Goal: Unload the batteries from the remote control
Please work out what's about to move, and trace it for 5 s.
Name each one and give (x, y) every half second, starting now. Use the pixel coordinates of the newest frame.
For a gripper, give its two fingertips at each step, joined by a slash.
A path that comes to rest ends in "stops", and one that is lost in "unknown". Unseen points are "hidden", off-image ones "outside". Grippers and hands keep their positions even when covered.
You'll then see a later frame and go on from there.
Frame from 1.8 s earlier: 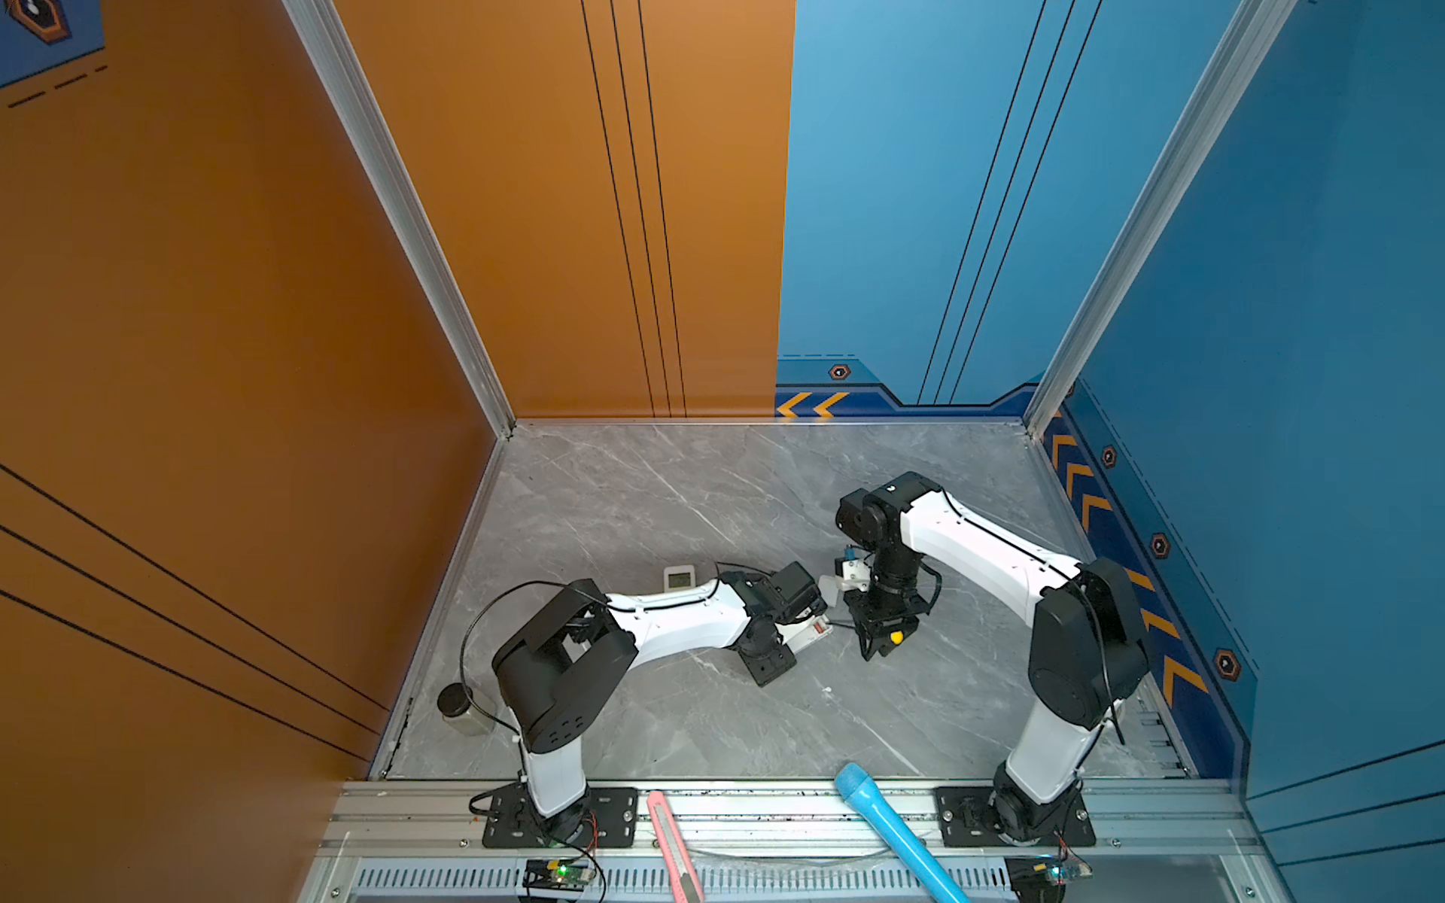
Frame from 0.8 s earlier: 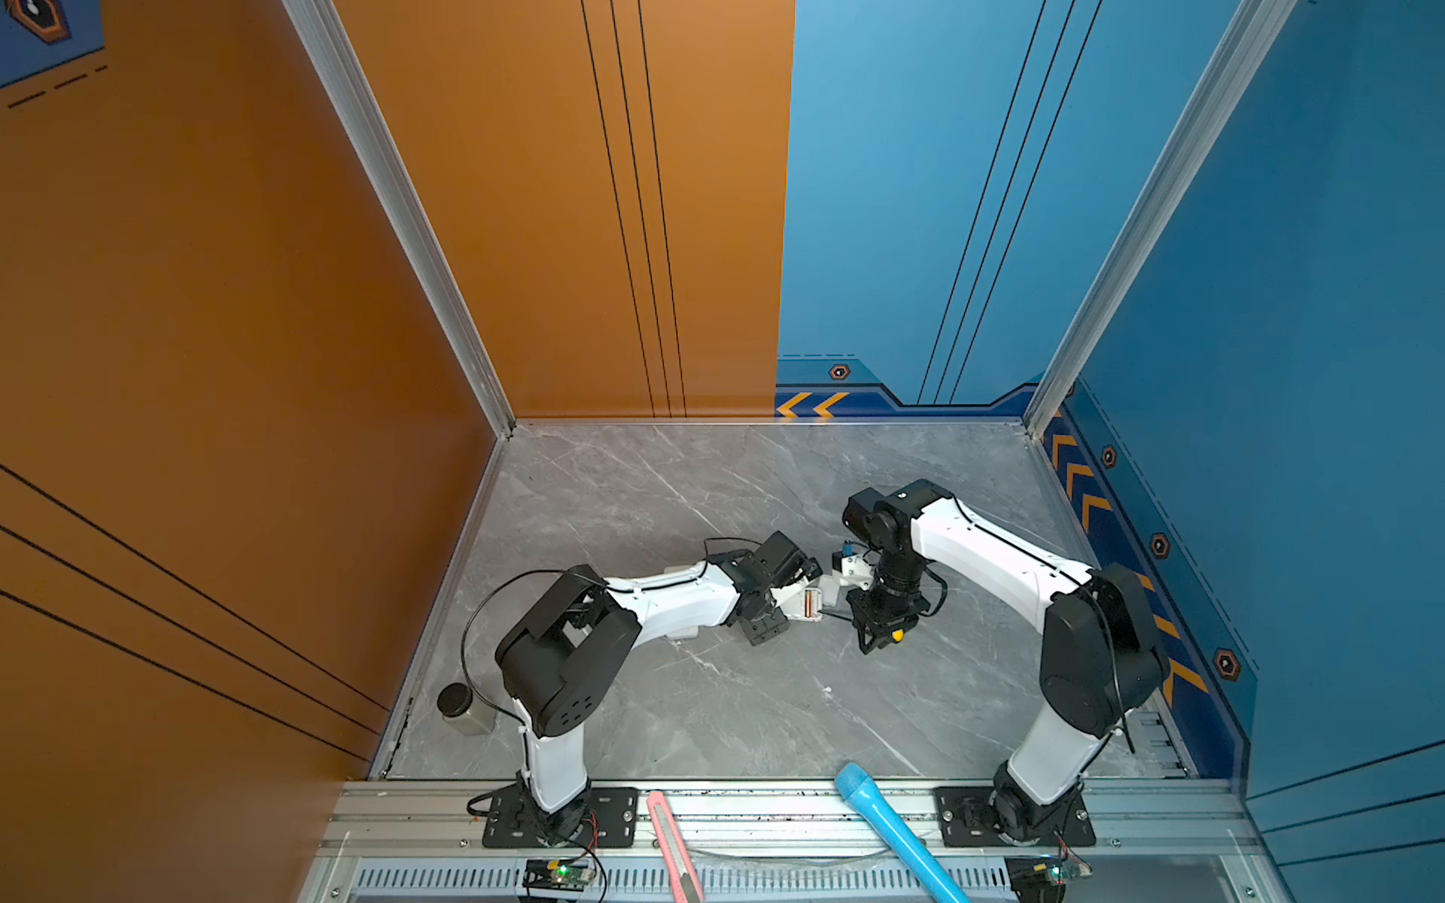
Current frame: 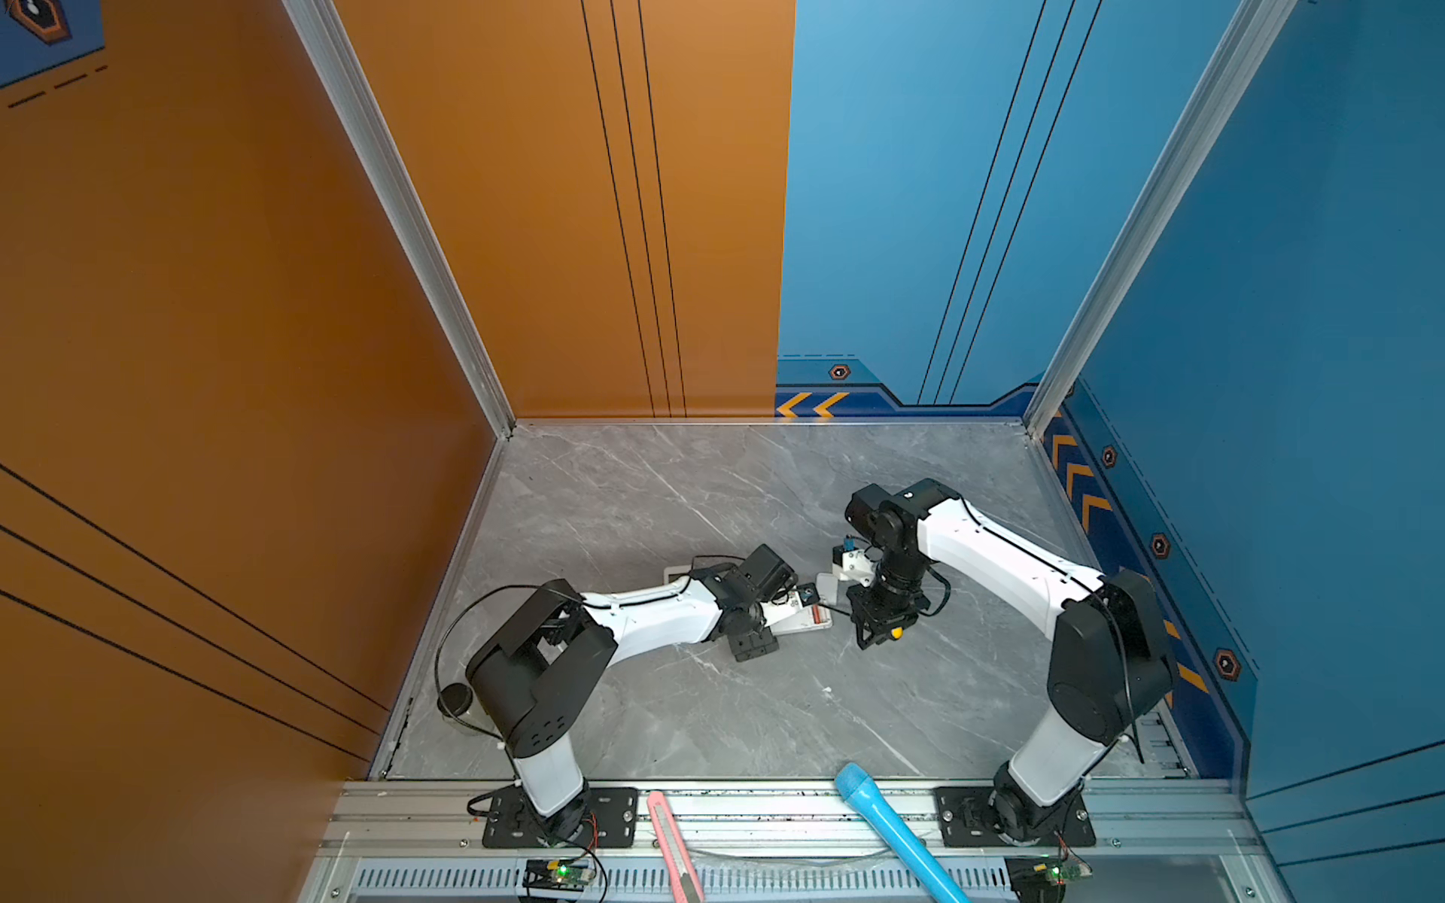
black and yellow screwdriver: (860, 621) (865, 621) (865, 627) (865, 633) (867, 637) (869, 643) (867, 650) (867, 659) stops
robot's left gripper: (749, 596)/(762, 640) (743, 564)/(761, 605) (734, 553)/(768, 573) (756, 592)/(787, 594) (765, 600)/(796, 602) (765, 605)/(794, 608) (768, 606)/(797, 610) stops
robot's right gripper: (863, 646)/(876, 642) (867, 649)/(880, 643) (868, 657)/(881, 650) (871, 660)/(884, 652) (871, 670)/(884, 662) (870, 671)/(883, 664) (866, 677)/(879, 671) stops

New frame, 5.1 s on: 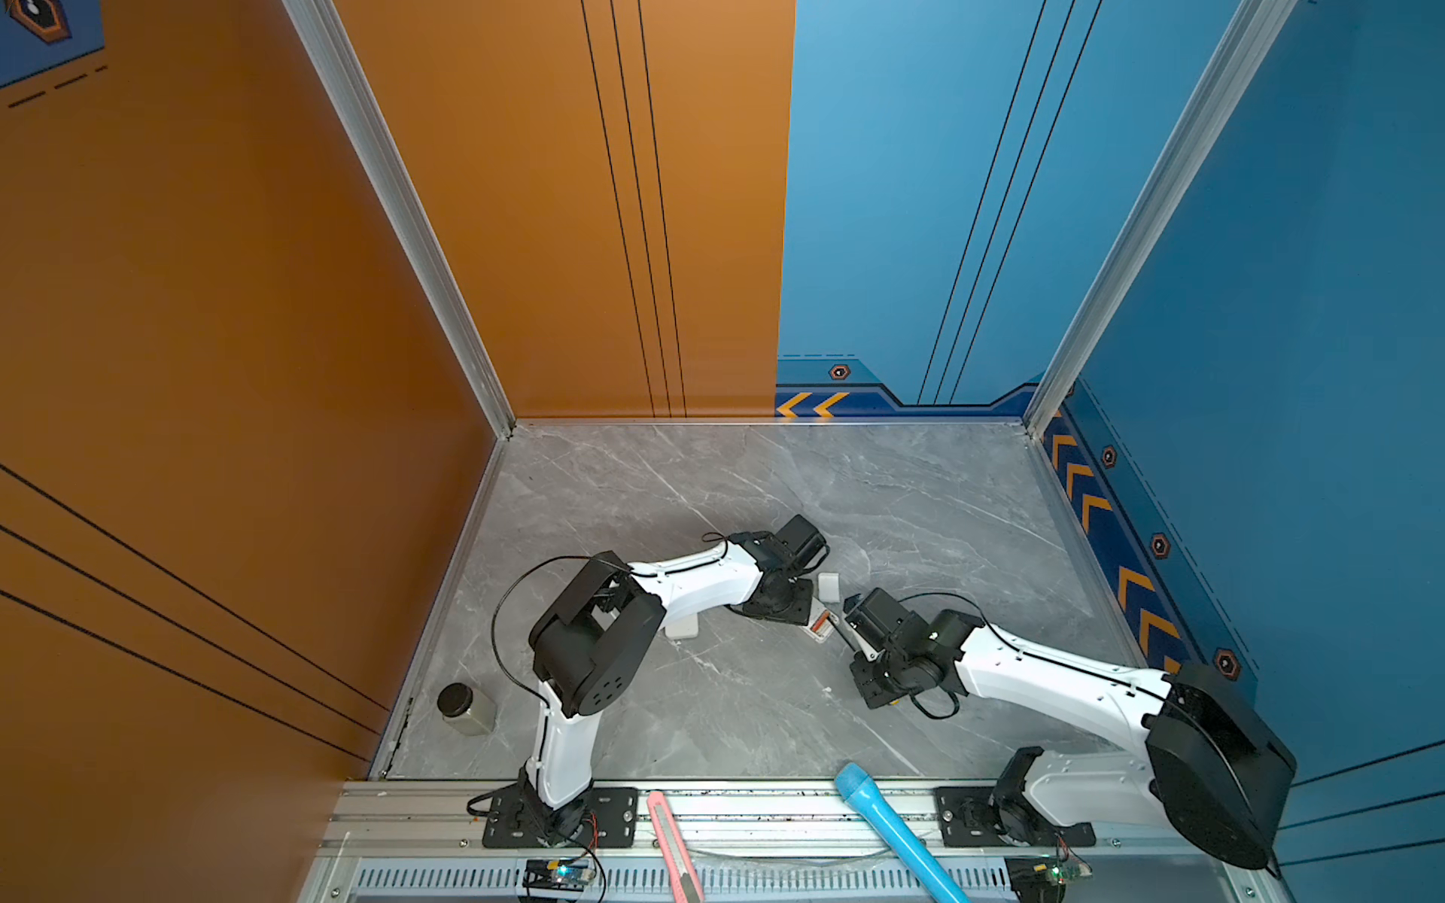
red-orange battery: (820, 623) (820, 623) (822, 623) (820, 619) (819, 615) (817, 612) (817, 612) (816, 614) (808, 625) (804, 646) (817, 707)

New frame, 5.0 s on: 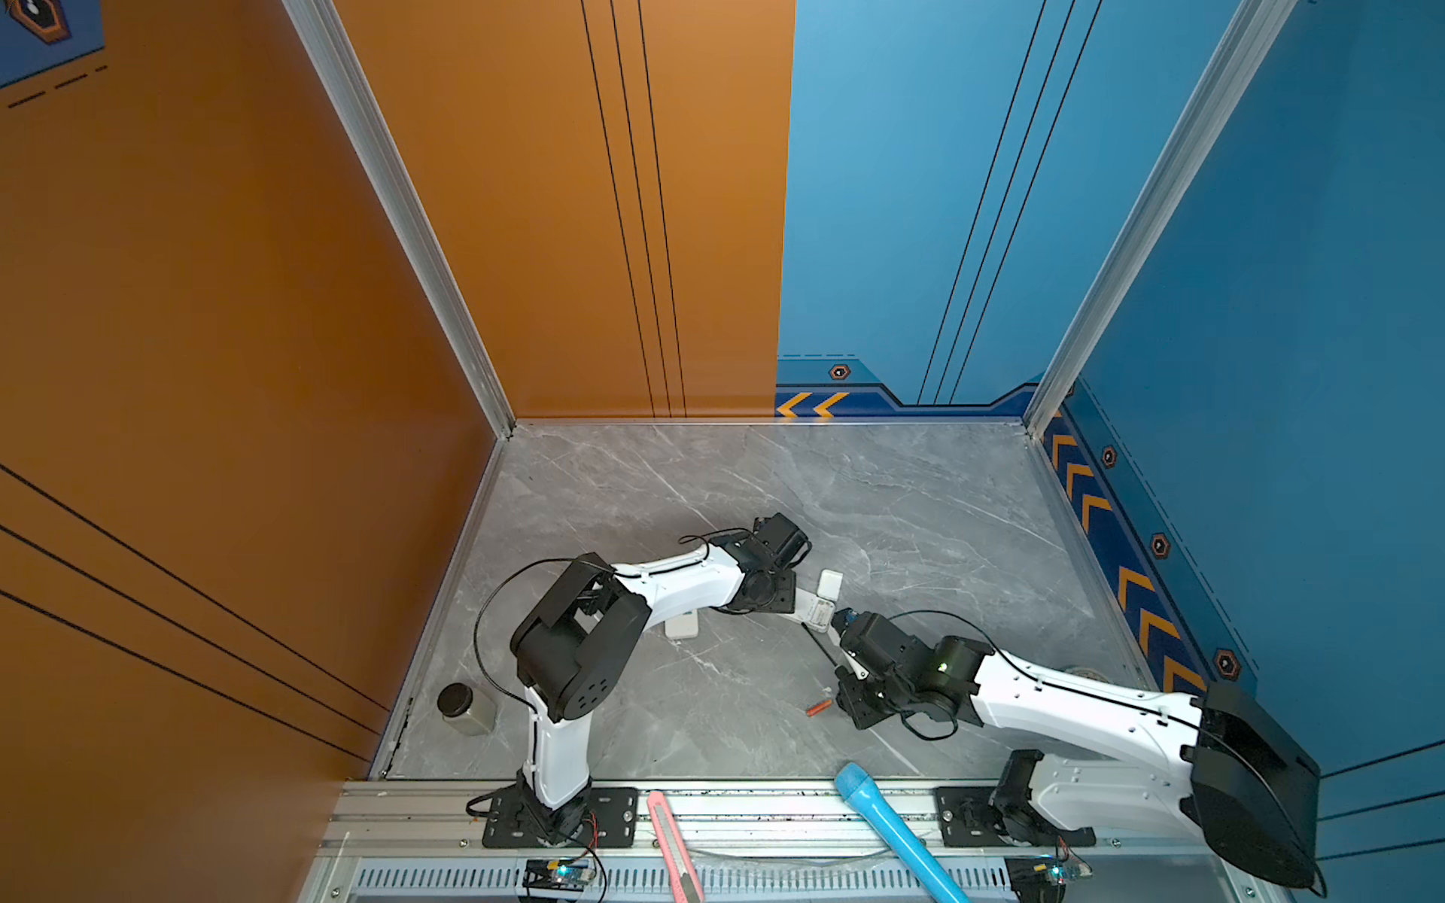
black and yellow screwdriver: (838, 668) (829, 695) (838, 680) (847, 664) (876, 646) (890, 627) stops
robot's left gripper: (754, 598)/(789, 600) (755, 603)/(797, 603) (749, 603)/(793, 602) (744, 582)/(796, 573) (723, 616)/(775, 605) (747, 578)/(796, 595) (742, 591)/(781, 625) (750, 598)/(773, 619) (756, 613)/(780, 633) (771, 625)/(797, 641) (779, 624)/(805, 640)
robot's right gripper: (839, 704)/(853, 697) (828, 735)/(842, 729) (824, 728)/(837, 724) (842, 705)/(856, 702) (861, 663)/(876, 664) (874, 642)/(888, 646) (876, 639)/(890, 643) (872, 633)/(887, 637) (882, 638)/(897, 642) (873, 627)/(903, 634) (843, 562)/(875, 578)

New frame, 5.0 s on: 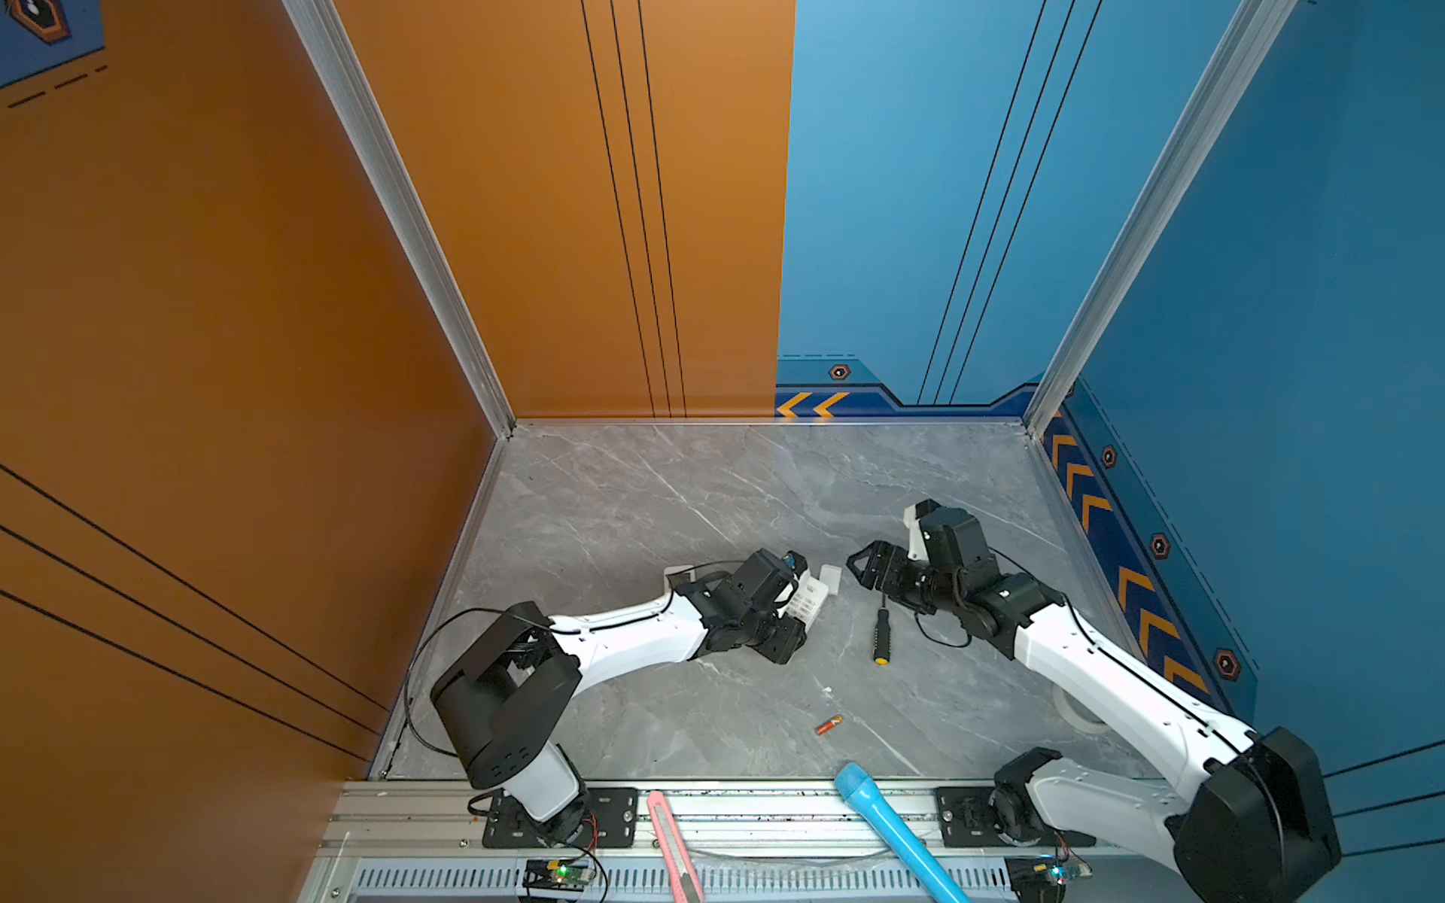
white remote with green marking: (799, 610) (805, 605) (814, 603) (829, 603) (829, 627) (831, 647) stops
robot's left gripper: (778, 624)/(804, 641) (790, 624)/(815, 641) (788, 615)/(830, 645) (703, 580)/(753, 582) (646, 604)/(701, 593) (625, 612)/(681, 598) (622, 624)/(677, 604) (638, 629)/(693, 618) (657, 604)/(711, 602) (661, 609)/(710, 610) (674, 606)/(703, 607)
robot's right gripper: (848, 562)/(882, 579) (814, 589)/(830, 599) (823, 587)/(830, 590) (829, 575)/(838, 575) (810, 598)/(817, 594) (788, 632)/(810, 622) (762, 610)/(813, 600) (809, 631)/(869, 627) (823, 631)/(881, 634) (806, 674)/(863, 670) (784, 644)/(837, 646)

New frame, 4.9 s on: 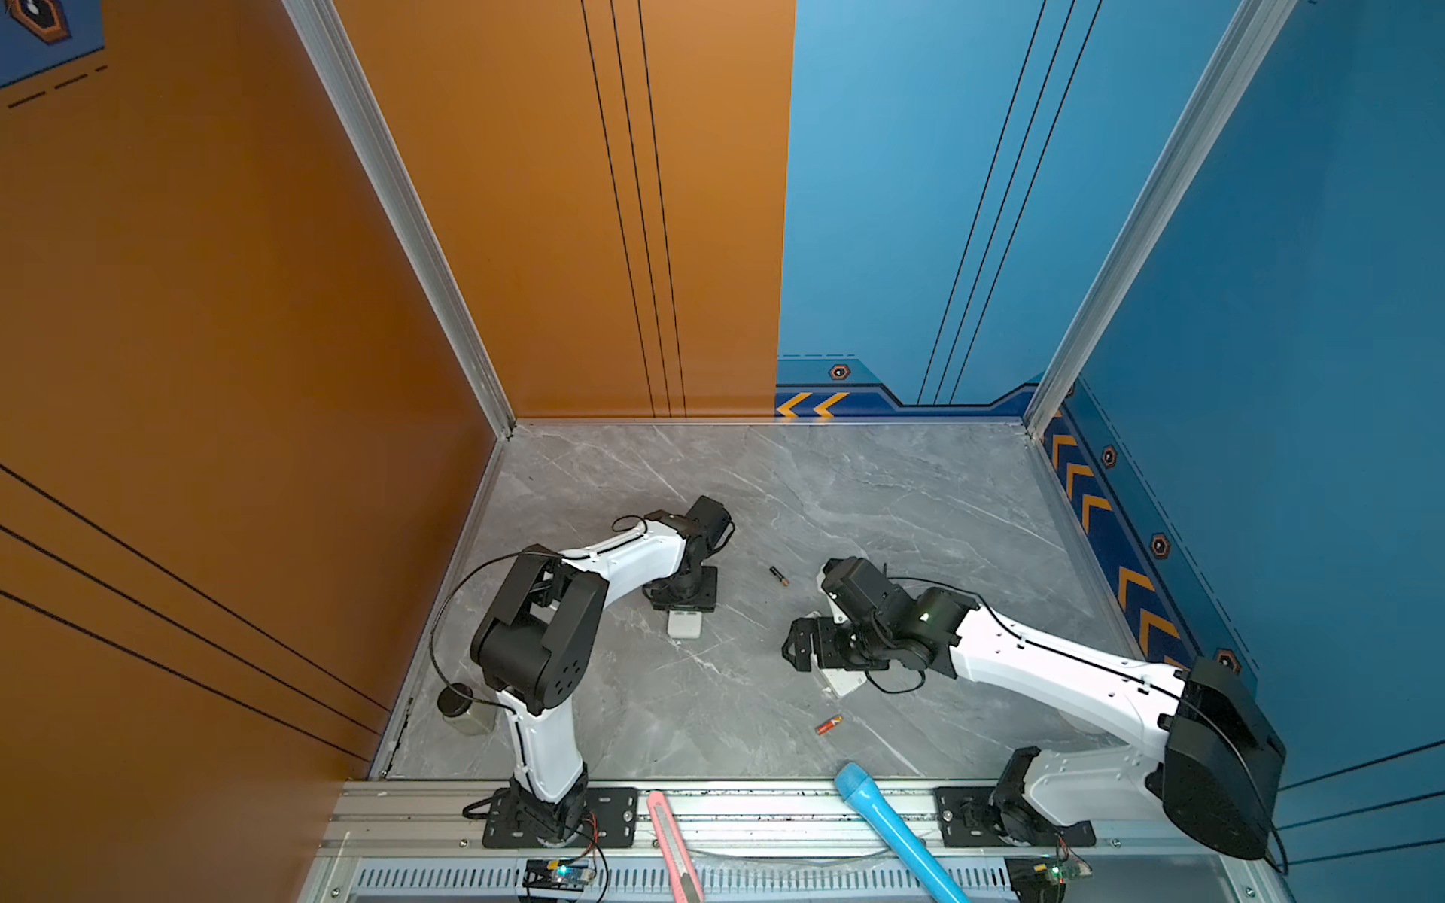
white remote with display: (684, 600) (695, 578) (721, 570) (730, 560) (735, 562) (759, 560) (768, 558) (750, 585) (750, 583) (751, 586) (753, 595)
robot's left gripper: (674, 605)/(703, 607) (687, 584)/(714, 574) (717, 578)/(736, 560) (727, 573)/(744, 556) (732, 575)/(748, 558) (694, 563)/(714, 520) (711, 572)/(729, 521) (735, 564)/(740, 549) stops
robot's right gripper: (785, 651)/(838, 652) (760, 610)/(805, 615) (729, 587)/(764, 584) (732, 593)/(755, 587) (739, 596)/(747, 593) (771, 591)/(779, 586) (794, 582)/(801, 573) (783, 595)/(788, 585) (777, 615)/(798, 576) (764, 606)/(797, 568) (752, 617)/(789, 585)

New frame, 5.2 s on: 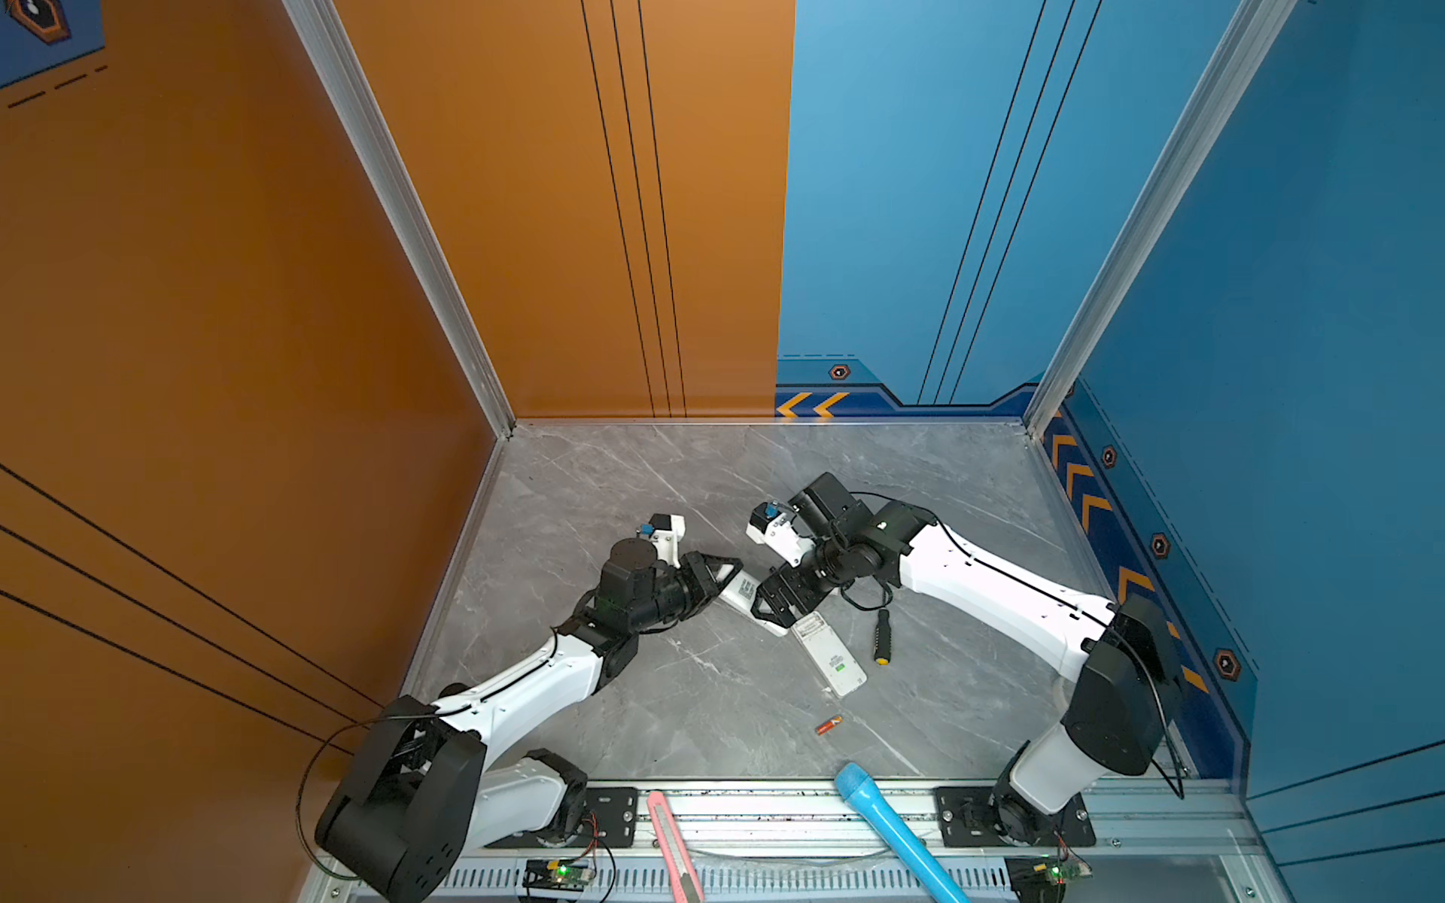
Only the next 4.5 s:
white remote with display: (754, 598) (752, 600) (728, 599) (712, 587) (706, 582) stops
robot's left gripper: (738, 568)/(742, 564) (738, 572)/(741, 568) (706, 573)/(709, 568) (684, 565)/(686, 560) (677, 561)/(679, 556) (673, 559)/(674, 554) stops
robot's right gripper: (755, 613)/(791, 579) (747, 625)/(775, 593) (745, 595)/(785, 581) (742, 565)/(768, 577) (730, 570)/(748, 582) (720, 582)/(735, 591) (725, 584)/(734, 591) (731, 590)/(737, 595) stops

